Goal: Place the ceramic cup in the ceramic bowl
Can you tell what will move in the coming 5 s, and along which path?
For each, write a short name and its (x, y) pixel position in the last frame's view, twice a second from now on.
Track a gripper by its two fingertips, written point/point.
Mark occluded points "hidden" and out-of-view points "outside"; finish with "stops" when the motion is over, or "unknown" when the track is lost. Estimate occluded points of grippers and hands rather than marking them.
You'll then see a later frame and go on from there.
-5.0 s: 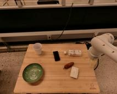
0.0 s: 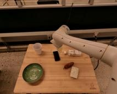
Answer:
robot's right gripper: (59, 53)/(51, 43) (56, 52)/(48, 43) (53, 51)/(45, 42) (51, 51)/(42, 43) (49, 52)/(40, 45) (45, 53)/(36, 46) (46, 54)/(36, 47) stops

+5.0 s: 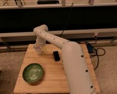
translucent white cup: (38, 48) (37, 49) (37, 50) (37, 51) (36, 52) (36, 53) (35, 54) (35, 55) (34, 56) (34, 57) (34, 58)
robot's right gripper: (45, 53)/(36, 48) (45, 53)/(36, 48) (45, 53)/(36, 48) (44, 52)/(37, 48) (44, 52)/(38, 48) (41, 50)/(40, 50) (41, 50)/(40, 50) (40, 52)/(40, 51) (39, 54)/(39, 53) (38, 56)/(37, 56) (37, 58)/(36, 58)

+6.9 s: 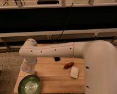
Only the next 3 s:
translucent white cup: (28, 69) (26, 67) (23, 73) (24, 80) (27, 81) (31, 83) (31, 84)
robot's right gripper: (32, 69)/(31, 69) (31, 68)/(30, 68) (29, 74)/(28, 74) (30, 81)/(27, 81) (37, 84)/(26, 81) (41, 84)/(26, 80) (42, 83)/(27, 78)

